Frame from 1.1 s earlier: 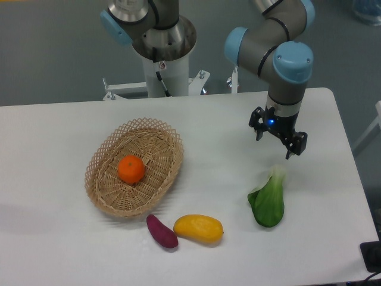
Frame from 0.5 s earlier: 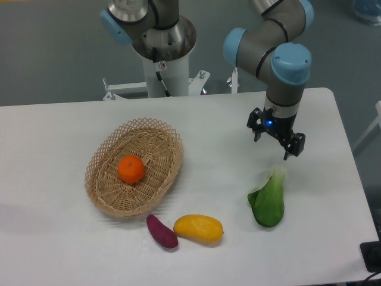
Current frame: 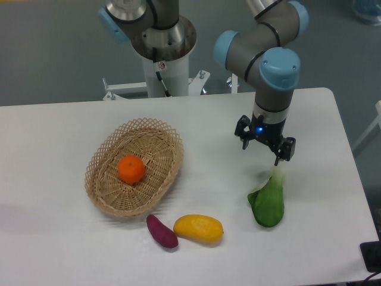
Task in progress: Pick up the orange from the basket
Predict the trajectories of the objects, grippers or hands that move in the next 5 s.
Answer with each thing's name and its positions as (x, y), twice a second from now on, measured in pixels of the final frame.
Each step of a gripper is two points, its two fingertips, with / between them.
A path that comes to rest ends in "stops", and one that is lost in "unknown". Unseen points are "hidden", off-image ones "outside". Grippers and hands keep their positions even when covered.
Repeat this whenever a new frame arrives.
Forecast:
orange: (131, 169) (131, 169) (131, 169) (131, 169) (131, 169) (131, 169) (129, 170) (143, 171) (167, 171) (206, 166) (246, 159)
gripper: (276, 162)/(247, 147) (247, 173)/(216, 162) (193, 182)/(163, 170) (163, 176)/(133, 165) (148, 173)/(119, 160) (143, 174)/(115, 162) (139, 175)/(120, 166) (140, 172)/(125, 166) (172, 175)/(155, 171) (220, 169)/(203, 164) (254, 164)/(238, 157)

